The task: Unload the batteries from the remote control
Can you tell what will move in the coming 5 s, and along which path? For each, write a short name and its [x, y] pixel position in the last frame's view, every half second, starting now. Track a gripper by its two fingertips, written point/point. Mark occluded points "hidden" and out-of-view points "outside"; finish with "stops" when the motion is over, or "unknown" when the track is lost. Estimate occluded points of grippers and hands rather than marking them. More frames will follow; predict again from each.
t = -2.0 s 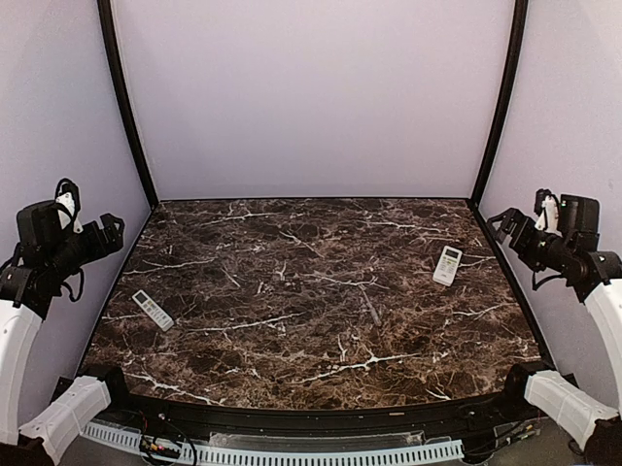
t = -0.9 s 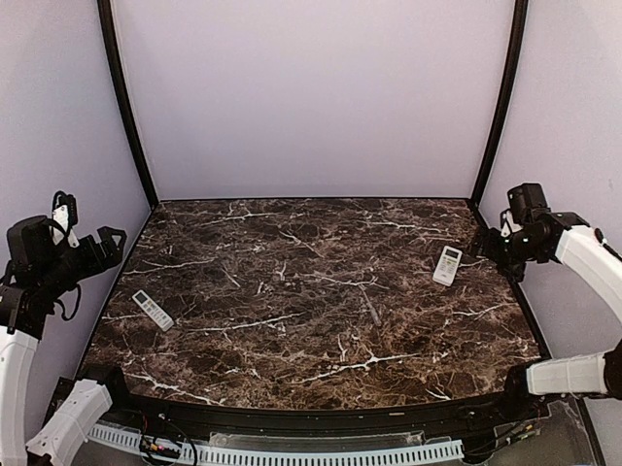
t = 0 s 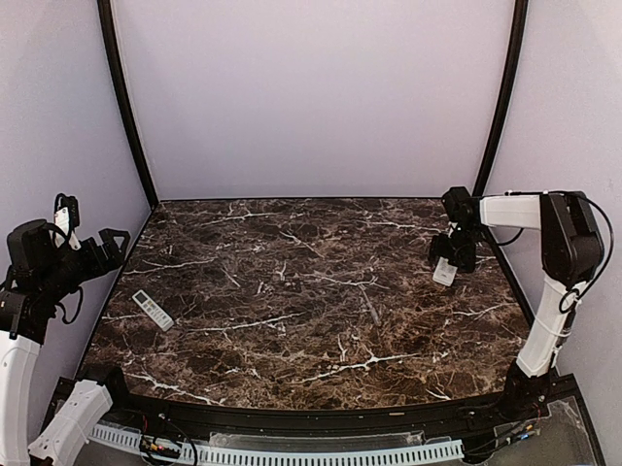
wide white remote control: [447, 265] [447, 265] [447, 265] [447, 265] [450, 255] [426, 215] [372, 232] [335, 279] [315, 315] [310, 332] [312, 340]
robot's left gripper: [98, 247]/[128, 235] [98, 247]/[128, 235] [97, 247]/[128, 235] [97, 247]/[128, 235] [99, 246]/[129, 234] [137, 234]/[155, 231] [205, 238]/[215, 251] [248, 239]/[263, 276] [271, 270]/[277, 317] [276, 315]/[275, 350] [280, 311]/[280, 349]
robot's right gripper: [432, 262]/[459, 270] [435, 266]/[461, 273] [436, 269]/[459, 276] [435, 270]/[457, 276] [438, 270]/[456, 275] [426, 210]/[440, 217] [380, 245]/[385, 251] [343, 296]/[346, 301] [332, 334]/[334, 338] [331, 344]/[333, 349] [332, 351]/[334, 355]

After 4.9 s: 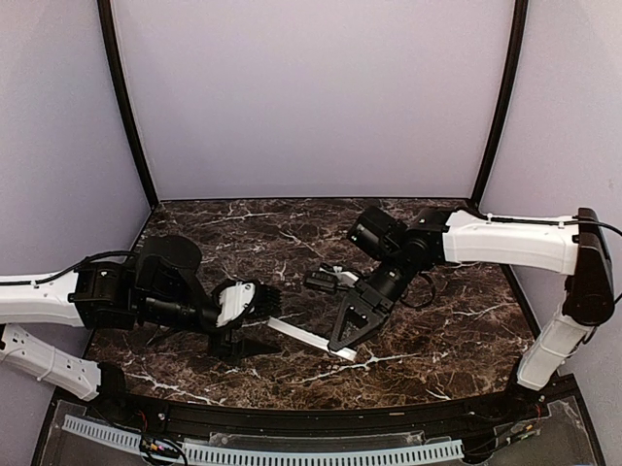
wide white remote control: [312, 339] [311, 344] [310, 350] [309, 348] [301, 326] [300, 312] [309, 316] [312, 310] [305, 268] [300, 244] [299, 248]
robot's left gripper: [280, 312]/[279, 349] [285, 322]/[285, 350] [285, 330]/[284, 347] [279, 345]/[279, 356] [269, 335]/[270, 341] [273, 323]/[274, 326] [276, 328]/[276, 330] [282, 323]/[282, 324] [275, 259]/[280, 254] [270, 253]/[273, 244] [280, 251]/[282, 246]
robot's right gripper: [333, 349]/[334, 353] [331, 354]/[333, 359] [332, 356]/[333, 361] [329, 355]/[331, 362] [338, 302]/[338, 314] [340, 279]/[344, 282] [334, 299]/[333, 300] [337, 299]/[336, 299] [332, 261]/[332, 262] [328, 241]/[328, 242] [320, 249]/[320, 250]

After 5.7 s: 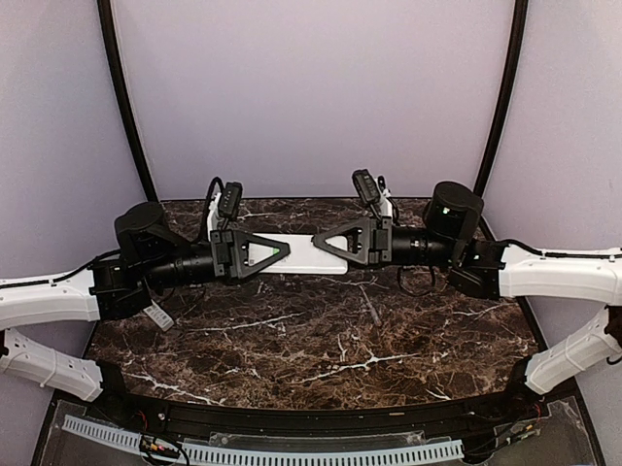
wide white remote control: [298, 253] [285, 257] [270, 262] [269, 264] [267, 266] [261, 265] [253, 259] [255, 266] [257, 267] [258, 270] [259, 272]
robot's left gripper: [286, 249]/[287, 247] [259, 245]/[259, 242] [260, 258]/[260, 256] [260, 261]/[259, 259] [258, 259]/[257, 257] [254, 261]/[253, 259] [243, 254]/[241, 253] [245, 260]/[244, 259] [247, 262]/[246, 260] stops
robot's right gripper: [315, 242]/[315, 245] [325, 236]/[327, 242] [311, 262]/[317, 267] [301, 271]/[305, 274] [302, 269]/[303, 271] [302, 274]/[303, 275] [299, 279]/[303, 283] [286, 275]/[291, 279] [283, 278]/[287, 281] [283, 276]/[284, 277] [288, 279]/[289, 280]

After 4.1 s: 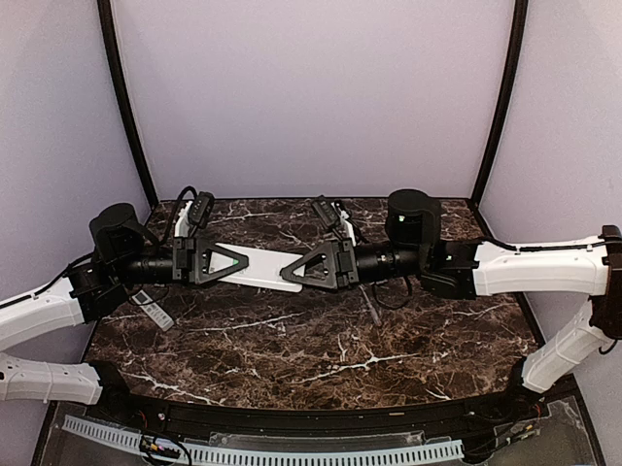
wide white remote control: [257, 268] [258, 270] [260, 272] [261, 274] [260, 274] [259, 275] [259, 277] [262, 281] [266, 282] [265, 274] [262, 267]
robot's left gripper: [247, 262]/[246, 261] [247, 263]/[246, 261] [250, 265]/[249, 264] [251, 268]/[250, 267] [249, 267]/[248, 266] [249, 270]/[248, 269] [249, 272]/[248, 270] [250, 274]/[248, 272] [255, 275]/[254, 274] [253, 264]/[252, 262] [253, 263]/[252, 261]
robot's right gripper: [283, 277]/[287, 280] [283, 276]/[283, 277] [289, 281]/[290, 281] [291, 286]/[292, 286] [298, 291]/[300, 292] [288, 285]/[292, 287] [287, 281]/[289, 283] [290, 284]/[291, 284] [299, 288]/[300, 287] [308, 266]/[316, 269] [292, 288]/[301, 289]

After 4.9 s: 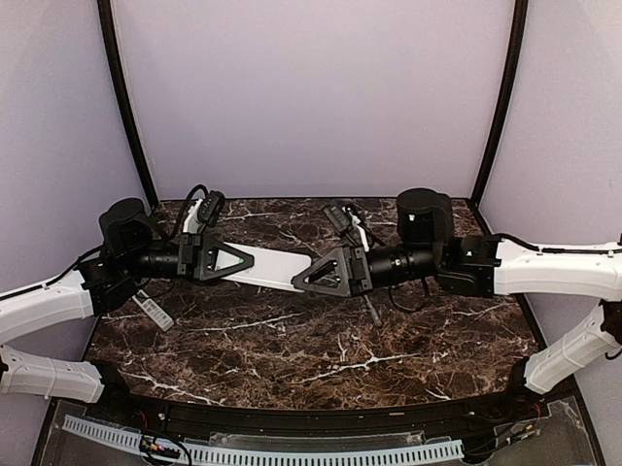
wide white remote control: [262, 267] [261, 267] [261, 268] [262, 271] [264, 273] [261, 275] [258, 276] [256, 284] [261, 278] [266, 256] [264, 239]
robot's left gripper: [253, 262]/[252, 260] [252, 263]/[251, 261] [251, 263]/[249, 261] [250, 262]/[248, 261] [250, 264]/[248, 262] [258, 272]/[256, 271] [247, 267]/[244, 265] [245, 280]/[243, 278] [246, 278]/[240, 274] [227, 246]/[219, 238] [251, 247]/[248, 240]
robot's right gripper: [295, 286]/[305, 287] [287, 282]/[294, 284] [287, 277]/[291, 278] [286, 274]/[287, 275] [291, 277]/[292, 277] [303, 284]/[304, 284] [328, 272]/[330, 272] [297, 274]/[299, 273] [275, 298]/[276, 298] [278, 265]/[279, 265] [276, 257]/[277, 257]

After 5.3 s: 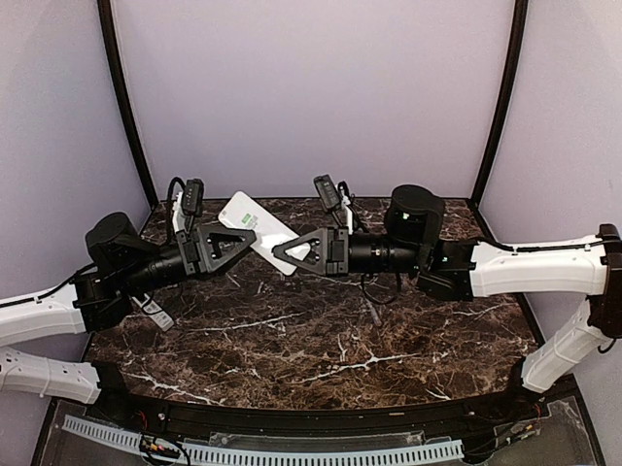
wide white remote control: [263, 233] [261, 234] [259, 235] [258, 238] [260, 241] [261, 243] [262, 241] [262, 242] [264, 246] [263, 249] [260, 250]
robot's left gripper: [255, 239]/[253, 234] [254, 230]/[253, 226] [251, 227]/[251, 224] [248, 229]/[248, 227] [252, 234]/[252, 232] [253, 234]/[253, 232] [252, 233]/[252, 230] [253, 234]/[253, 232] [256, 239]/[256, 236] [254, 240]/[254, 238] [251, 241]/[251, 239]
robot's right gripper: [275, 254]/[276, 254] [274, 254]/[276, 255] [274, 258]/[279, 259] [283, 264]/[289, 267] [281, 265]/[287, 268] [282, 261]/[286, 264] [282, 258]/[283, 260] [284, 262]/[285, 263] [282, 267]/[285, 271] [283, 271]/[287, 275] [285, 275]/[288, 278]

